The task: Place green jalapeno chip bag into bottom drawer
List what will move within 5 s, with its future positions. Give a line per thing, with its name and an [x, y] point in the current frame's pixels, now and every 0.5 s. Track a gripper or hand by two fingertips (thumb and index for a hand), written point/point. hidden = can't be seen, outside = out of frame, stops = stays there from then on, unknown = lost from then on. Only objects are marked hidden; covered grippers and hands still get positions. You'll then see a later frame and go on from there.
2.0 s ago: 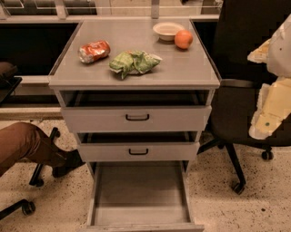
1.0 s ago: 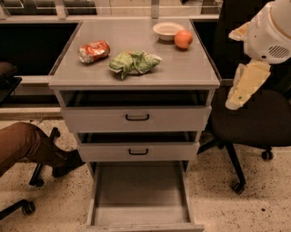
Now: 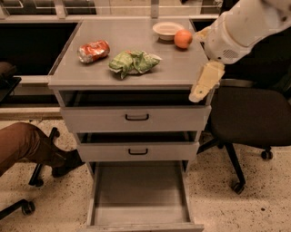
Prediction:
green jalapeno chip bag: [134, 63] [134, 63] [134, 63] [134, 63] [134, 63] [134, 63] [133, 63] [134, 62] [144, 67] [157, 81] [155, 84]
robot gripper: [193, 99]/[194, 36] [161, 89]/[163, 31] [151, 86]/[154, 29] [141, 84]/[143, 32] [131, 83]/[133, 35] [123, 81]/[126, 40] [123, 75]/[125, 47] [129, 69]/[131, 54] [140, 73]/[141, 58] [153, 88]/[154, 70] [151, 91]/[152, 73]

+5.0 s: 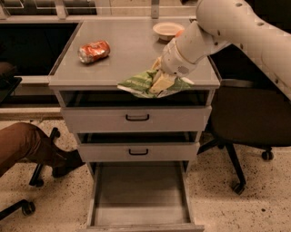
green jalapeno chip bag: [155, 84] [156, 97] [159, 120] [155, 137] [147, 173] [148, 182] [148, 186] [139, 182] [126, 174] [121, 188] [120, 193]
robot gripper: [151, 91]/[152, 73] [152, 104]/[153, 85] [156, 127]/[156, 109] [152, 145]/[153, 127] [144, 179]/[145, 163] [144, 189]/[146, 174] [143, 192]/[145, 178] [135, 189]/[138, 176] [123, 180]/[126, 169] [117, 194]/[123, 184] [116, 199]/[122, 189]
human hand: outside outside outside [0, 203]/[2, 194] [0, 205]/[4, 197] outside outside outside [1, 215]/[10, 208] [0, 221]/[7, 215] [3, 217]/[10, 212]

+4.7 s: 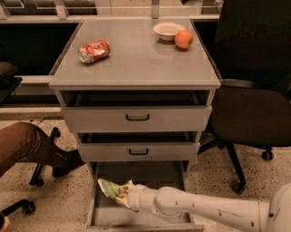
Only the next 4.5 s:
green jalapeno chip bag: [119, 193] [121, 193] [122, 194] [124, 194] [125, 195] [126, 195] [128, 195] [128, 197] [128, 200] [127, 203]
robot gripper: [115, 199]/[122, 188] [117, 199]/[123, 190] [118, 200]/[124, 191] [119, 200]/[124, 191] [119, 198]/[125, 190] [120, 196]/[126, 189] [122, 196]/[128, 189] [122, 198]/[129, 189] [119, 203]/[133, 186] [116, 208]/[136, 182]
human hand: [0, 222]/[6, 217] [4, 214]/[13, 209] [8, 205]/[20, 202] [13, 200]/[27, 197] [19, 204]/[35, 199] [25, 206]/[41, 203] outside outside outside outside

